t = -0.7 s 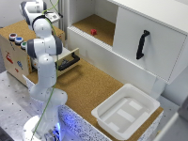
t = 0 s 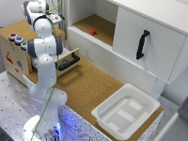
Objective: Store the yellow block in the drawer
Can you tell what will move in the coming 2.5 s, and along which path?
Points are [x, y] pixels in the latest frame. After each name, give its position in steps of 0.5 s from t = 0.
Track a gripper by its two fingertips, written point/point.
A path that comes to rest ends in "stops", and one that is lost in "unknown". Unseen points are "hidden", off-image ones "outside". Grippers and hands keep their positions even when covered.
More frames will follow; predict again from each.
yellow block: hidden hidden hidden [47, 41] [51, 47] [56, 53]
gripper: [45, 31]/[39, 34] [42, 32]/[39, 33] [43, 33]/[40, 34] [49, 40]/[46, 41] [58, 49]/[54, 50] [59, 50]/[56, 51]

